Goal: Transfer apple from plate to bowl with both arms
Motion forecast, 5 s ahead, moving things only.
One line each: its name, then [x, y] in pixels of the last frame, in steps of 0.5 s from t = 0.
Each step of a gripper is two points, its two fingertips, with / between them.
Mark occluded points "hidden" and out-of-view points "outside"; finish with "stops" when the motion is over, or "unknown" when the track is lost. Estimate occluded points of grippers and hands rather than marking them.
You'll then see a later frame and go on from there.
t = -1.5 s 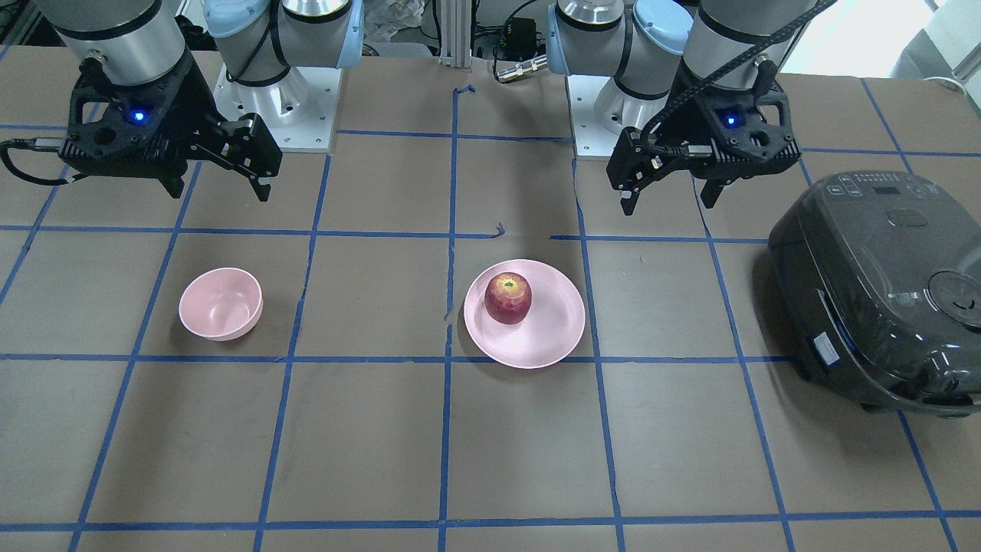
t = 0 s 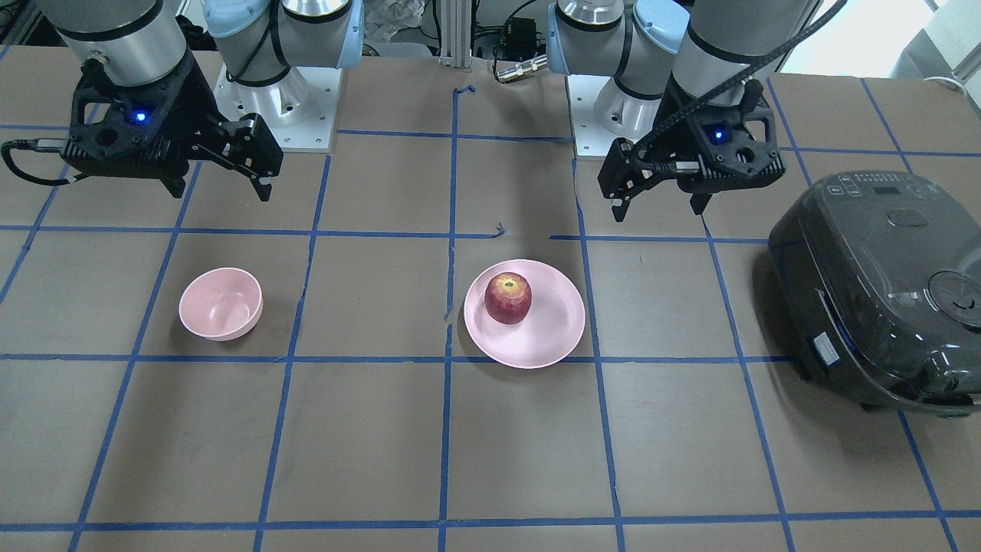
robot's left gripper: [692, 207]/[622, 215] [683, 212]/[613, 219] [687, 207]/[616, 213] [691, 203]/[618, 209] [629, 233]/[564, 241] [558, 270]/[501, 283] [536, 285]/[483, 297] [532, 299]/[481, 311] stops
robot's right gripper: [264, 194]/[185, 192] [264, 194]/[185, 191] [264, 194]/[185, 192] [264, 194]/[185, 191] [264, 194]/[185, 191] [268, 200]/[191, 198] [287, 253]/[220, 251] [296, 301]/[241, 299] [276, 302]/[246, 301] [260, 301]/[257, 301] [268, 302]/[266, 302]

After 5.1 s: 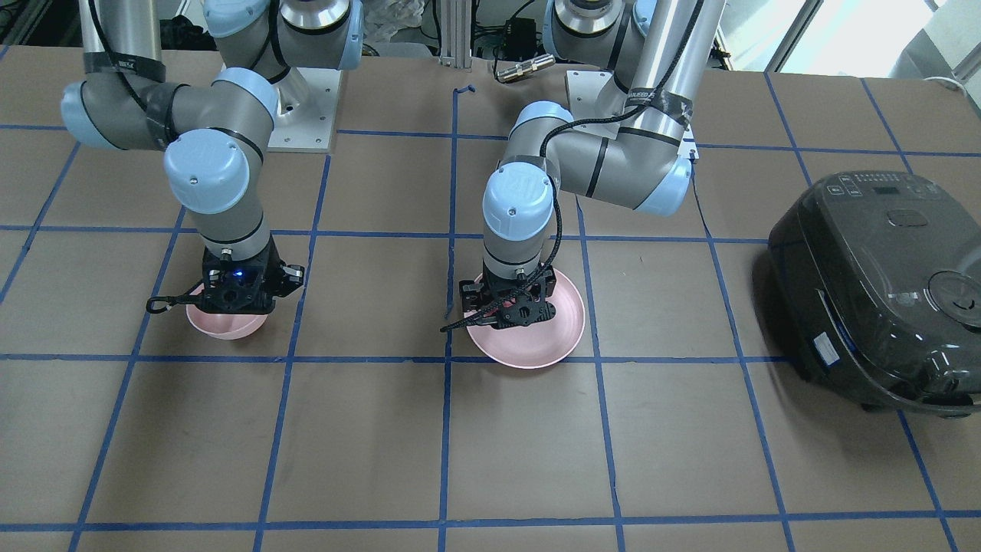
red apple: [507, 297] [520, 299] [532, 301] [525, 298] [501, 290] [474, 282] [416, 280] [368, 279] [369, 290] [368, 297] [364, 296]
small pink bowl: [228, 304] [280, 299] [332, 295] [357, 294] stops
robot's left gripper: [529, 303]/[484, 313] [528, 306]/[487, 312] [543, 308]/[501, 313] [566, 304]/[523, 308] [552, 297]/[508, 300] [502, 284]/[458, 290] [438, 271]/[394, 279] [392, 282]/[350, 291] [390, 290]/[349, 299] [400, 290]/[351, 302] [424, 288]/[370, 300]
robot's right gripper: [274, 302]/[272, 302] [340, 293]/[338, 293] [385, 288]/[383, 288] [399, 292]/[393, 292] [404, 291]/[359, 291] [336, 248]/[266, 240] [241, 208]/[162, 201] [227, 202]/[146, 197] stops

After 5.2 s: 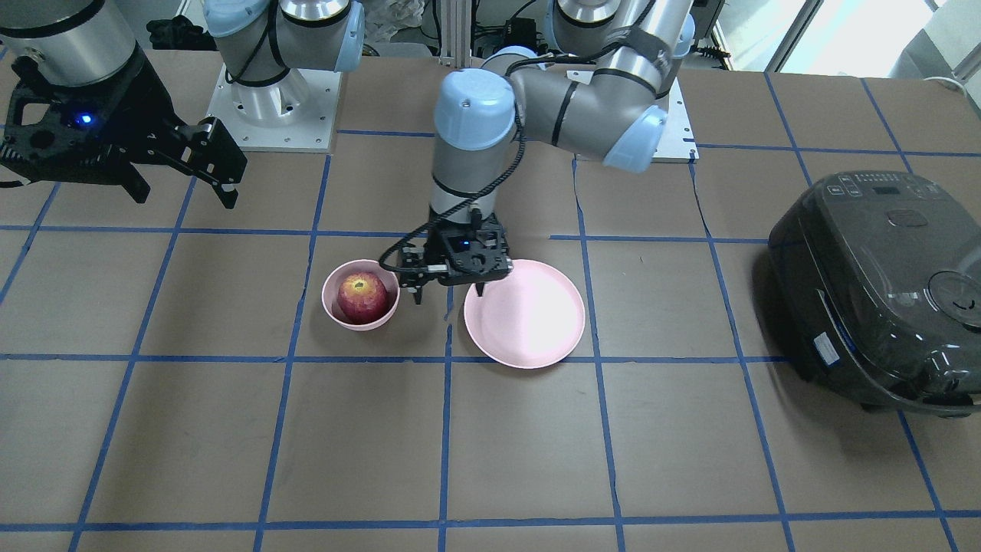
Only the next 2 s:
robot's left gripper: [474, 291]/[418, 300] [644, 257]/[580, 263] [733, 188]/[658, 194] [731, 184]/[656, 187] [735, 194]/[658, 194]

